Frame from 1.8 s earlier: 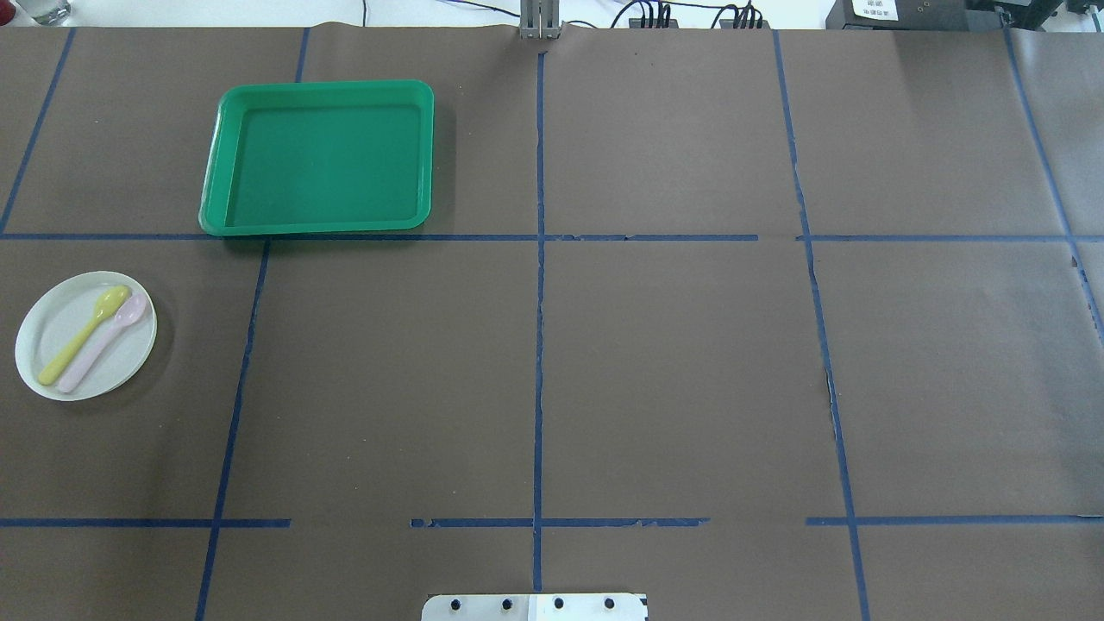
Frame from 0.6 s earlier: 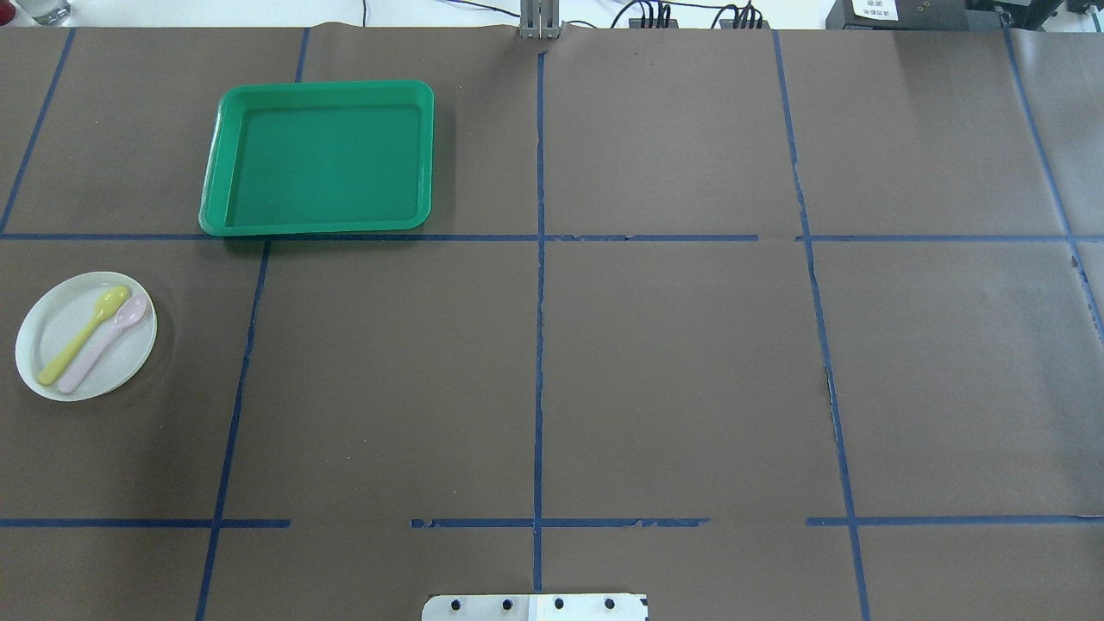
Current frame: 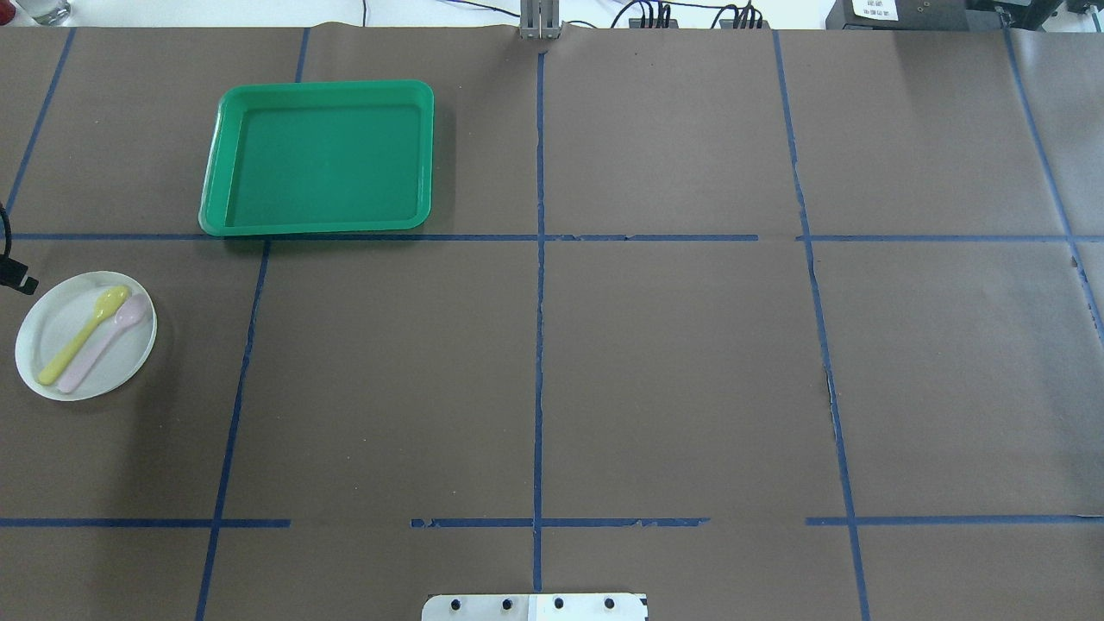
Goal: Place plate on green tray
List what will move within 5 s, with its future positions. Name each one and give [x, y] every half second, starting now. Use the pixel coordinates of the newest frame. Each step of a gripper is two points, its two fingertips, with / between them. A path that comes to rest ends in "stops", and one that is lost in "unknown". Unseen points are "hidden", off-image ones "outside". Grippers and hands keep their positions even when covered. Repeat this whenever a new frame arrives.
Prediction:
white plate: [86, 336] [86, 336] [86, 336] [86, 336] [86, 336] [97, 335] [110, 333] [116, 333] [132, 283] [188, 215] [253, 169]
yellow plastic spoon: [86, 333] [86, 333] [86, 333] [86, 333] [86, 333] [98, 334] [112, 335] [117, 337] [131, 289] [187, 221] [252, 174]
pink plastic fork: [102, 342] [102, 342] [102, 342] [102, 342] [102, 342] [118, 335] [138, 328] [147, 328] [163, 277] [216, 209] [277, 162]
black robot gripper: [34, 288]/[24, 288] [48, 289]/[37, 289] [61, 296]/[47, 293] [69, 301]/[54, 297] [67, 305]/[55, 301] [64, 312]/[56, 310] [62, 319]/[57, 319] [63, 317]/[58, 317] [73, 269]/[67, 271] [127, 207]/[122, 209] [194, 168]/[188, 171]

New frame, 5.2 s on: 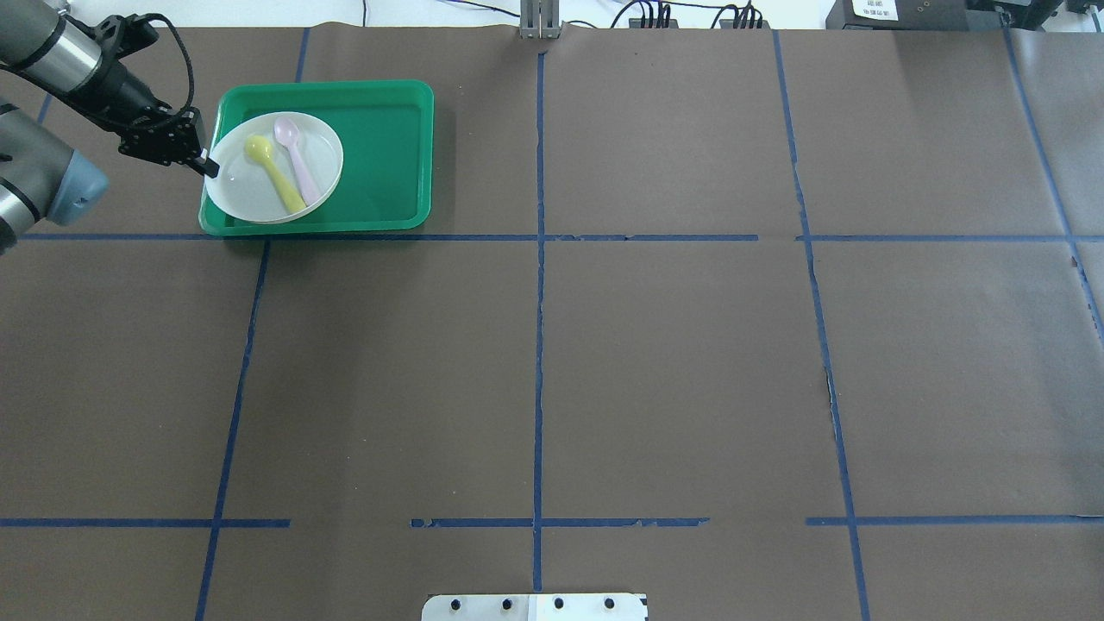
white plate: [274, 167] [310, 149] [322, 145] stops
yellow plastic spoon: [273, 173] [310, 154] [322, 150] [323, 160] stops
pink plastic fork: [297, 160] [328, 137] [338, 134] stops
black robot gripper: [217, 169]/[210, 173] [256, 162]/[249, 165] [269, 159]/[260, 165] [283, 160]/[251, 179] [260, 139]/[210, 169] [162, 115]/[118, 142] [65, 91]/[26, 115] outside outside outside outside

